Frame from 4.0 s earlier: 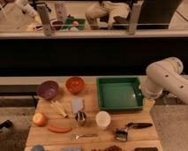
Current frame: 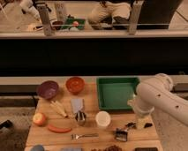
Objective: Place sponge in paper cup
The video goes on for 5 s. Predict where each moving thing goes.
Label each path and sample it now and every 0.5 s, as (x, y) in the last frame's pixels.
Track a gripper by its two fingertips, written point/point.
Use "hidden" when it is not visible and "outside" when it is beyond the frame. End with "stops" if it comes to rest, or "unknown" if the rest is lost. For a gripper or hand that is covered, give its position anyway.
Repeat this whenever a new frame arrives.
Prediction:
robot's right gripper: (138, 127)/(128, 104) (138, 133)/(127, 109) (131, 136)/(120, 113) (128, 135)/(121, 119) (120, 140)/(108, 116) (107, 147)/(94, 122) outside/(78, 137) outside/(68, 139) outside/(71, 138) outside/(72, 144) outside/(69, 146)

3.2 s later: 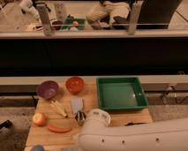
blue sponge: (71, 149) (71, 149) (71, 149) (71, 149) (71, 149) (71, 149) (71, 149) (72, 149) (73, 148) (83, 132) (91, 123)
robot's right gripper: outside/(73, 140) outside/(68, 137) outside/(73, 141) outside/(71, 145) outside/(69, 146) outside/(69, 146) outside/(72, 149) outside/(73, 149) (80, 149)/(78, 143) (90, 133)/(89, 126) (99, 124)/(97, 115)

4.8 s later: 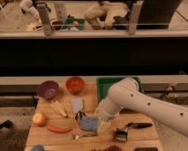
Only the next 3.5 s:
blue sponge: (90, 124) (93, 121) (97, 120) (99, 119) (100, 118) (100, 115) (101, 116) (101, 116)
robot's right gripper: (97, 126)/(95, 117) (101, 124)/(98, 114) (103, 123)/(100, 113) (106, 121)/(103, 112) (107, 121)/(103, 110) (109, 126)/(103, 103) stops

